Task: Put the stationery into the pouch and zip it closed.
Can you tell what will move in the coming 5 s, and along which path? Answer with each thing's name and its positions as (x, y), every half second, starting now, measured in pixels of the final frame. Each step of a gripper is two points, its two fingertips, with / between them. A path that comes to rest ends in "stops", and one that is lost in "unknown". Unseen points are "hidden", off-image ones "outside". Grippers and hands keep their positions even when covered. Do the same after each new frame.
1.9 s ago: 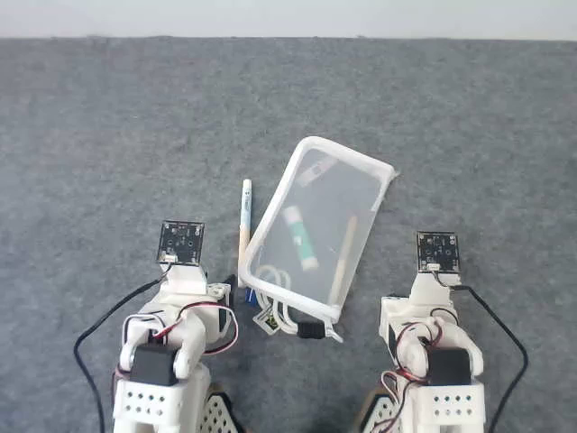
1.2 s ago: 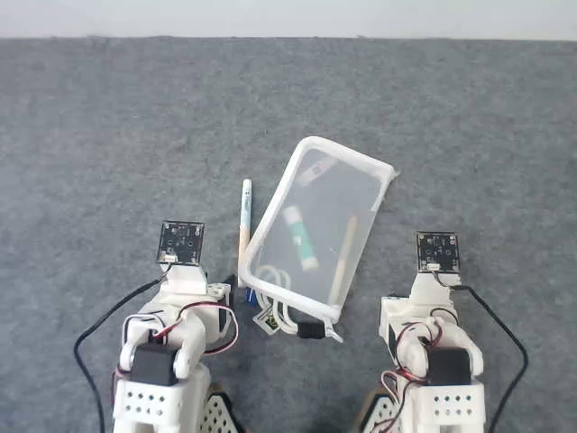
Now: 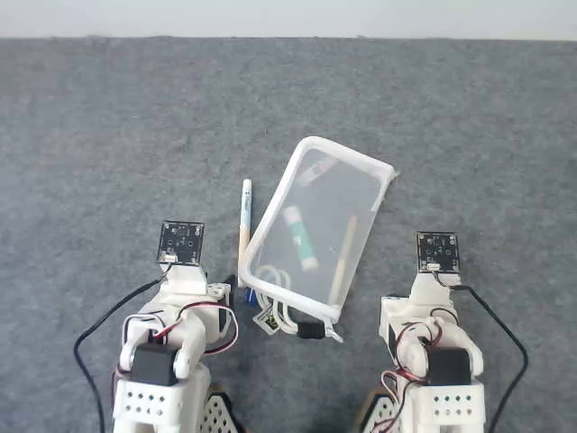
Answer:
white mesh zipper pouch: (316, 227) (316, 227) (316, 227) (316, 227) (316, 227) (316, 227) (316, 227) (322, 199) (328, 172) (330, 168) (331, 168)
right gripper: (394, 295)/(415, 295) (394, 295)/(415, 295) (394, 295)/(415, 295) (397, 273)/(424, 276) (367, 275)/(407, 279) (336, 293)/(374, 293) (319, 313)/(346, 307) (329, 298)/(348, 294) (335, 271)/(354, 268) (320, 264)/(344, 262) (316, 266)/(339, 264)

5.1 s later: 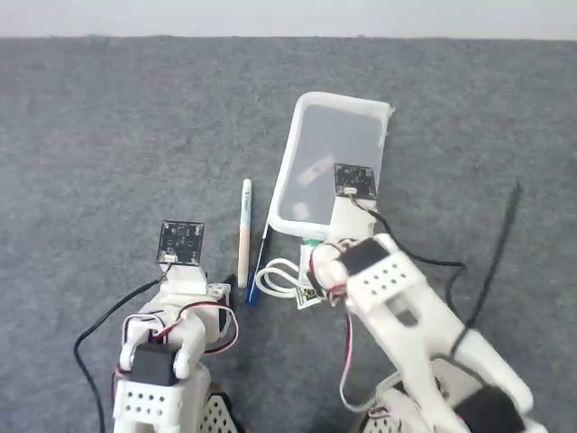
white mesh zipper pouch: (331, 168) (331, 167) (329, 161) (326, 153) (326, 141) (329, 144) (340, 164) (345, 180) (350, 184) stops
right gripper: (316, 266)/(339, 264) (329, 266)/(342, 263) (335, 252)/(345, 250) (339, 235)/(348, 234) (357, 189)/(367, 187) (362, 181)/(372, 178) (380, 228)/(390, 224) (389, 264)/(399, 259) (386, 283)/(402, 275) (379, 299)/(400, 289) (379, 300)/(396, 291)

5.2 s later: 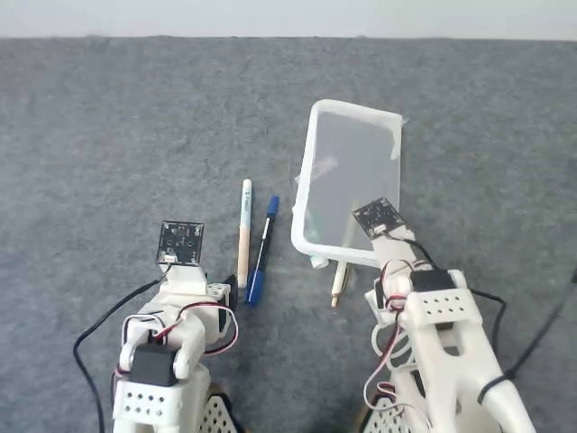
white mesh zipper pouch: (350, 184) (348, 180) (344, 171) (325, 163) (300, 166) (292, 166) (295, 170) (298, 174) (300, 178) (302, 175) (307, 186)
left gripper: (206, 273)/(232, 275) (206, 273)/(232, 275) (206, 273)/(232, 275) (206, 273)/(232, 275) (206, 273)/(232, 275) (206, 273)/(232, 275) (195, 265)/(222, 266) (185, 257)/(212, 258) (174, 249)/(203, 249) (183, 237)/(246, 244) (189, 201)/(260, 212)
right gripper: (379, 300)/(395, 292) (384, 287)/(392, 282) (385, 260)/(393, 255) (353, 216)/(362, 211) (301, 200)/(310, 194) (288, 191)/(297, 185) (295, 195)/(305, 189) (303, 199)/(314, 193) (311, 203)/(323, 198) (312, 202)/(323, 196) (306, 235)/(319, 225)

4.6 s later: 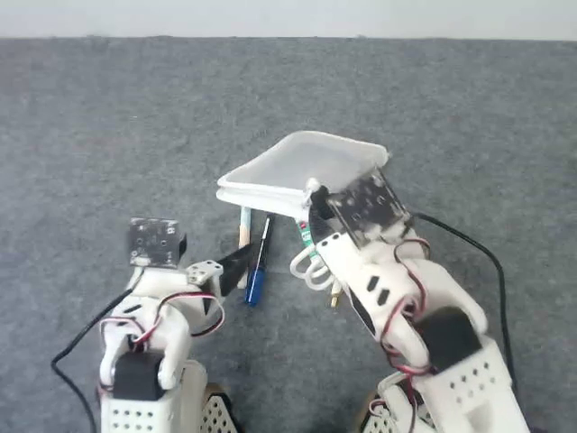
white mesh zipper pouch: (302, 175) (308, 189) (341, 224) (373, 260) (406, 296) (404, 295) (405, 294) (405, 294) (393, 288) (360, 267) (323, 242)
beige pen: (344, 253) hidden hidden hidden (344, 253) (344, 253) (344, 253) (344, 253) (344, 253) (337, 250) (328, 246)
left gripper: (185, 235)/(255, 244) (190, 193)/(261, 204) (213, 210)/(283, 239) (236, 227)/(304, 275) (259, 244)/(325, 310) (273, 251)/(341, 317) (270, 244)/(340, 301) (276, 244)/(346, 294) (283, 242)/(330, 272) (263, 227)/(294, 246) (235, 210)/(255, 221)
right gripper: (312, 202)/(324, 196) (305, 244)/(318, 233) (320, 268)/(335, 256) (335, 293)/(352, 279) (350, 318)/(369, 302) (349, 320)/(366, 303) (349, 321)/(365, 304) (349, 321)/(365, 304) (347, 320)/(364, 303) (345, 308)/(362, 292) (342, 293)/(358, 280)

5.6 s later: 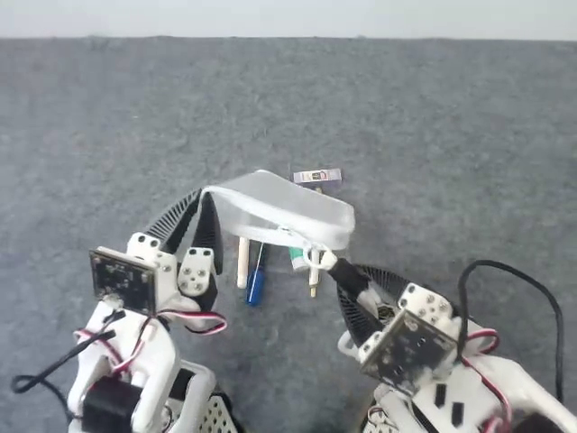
white mesh zipper pouch: (278, 212) (260, 209) (263, 209) (267, 210) (258, 206) (239, 194) (213, 181) (191, 171) stops
left gripper: (201, 189)/(207, 191) (183, 191)/(189, 193) (178, 196)/(200, 197) (183, 192)/(205, 193) (181, 186)/(194, 186) (164, 183)/(174, 184) (141, 179)/(150, 180) (120, 176)/(129, 177) stops
right gripper: (339, 276)/(354, 265) (338, 260)/(354, 248) (343, 255)/(358, 243) (340, 252)/(355, 240) (337, 247)/(360, 228) (340, 241)/(381, 206) (335, 227)/(383, 192) (320, 213)/(358, 198) (308, 221)/(338, 213) (304, 225)/(324, 220) (309, 226)/(318, 223)

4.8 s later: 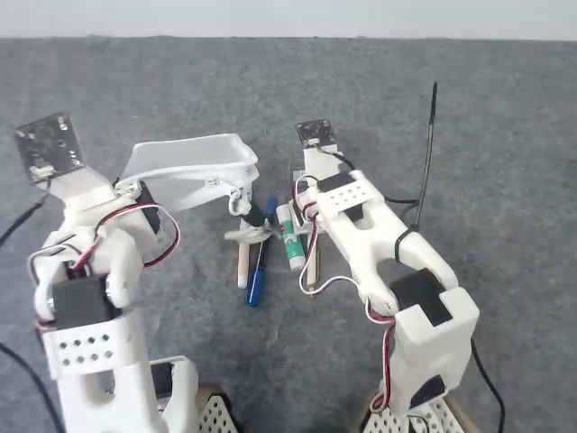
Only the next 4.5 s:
beige pen: (313, 243) (318, 248) (319, 248) (311, 239) (297, 217) (283, 196) (232, 179) (192, 169) (189, 192) (184, 190)
right gripper: (307, 226)/(318, 223) (312, 222)/(320, 220) (311, 215)/(321, 213) (302, 209)/(315, 204) (289, 200)/(307, 190) (277, 191)/(299, 175) (221, 175)/(247, 162) (180, 173)/(204, 160) (176, 200)/(202, 186) (171, 193)/(191, 179)

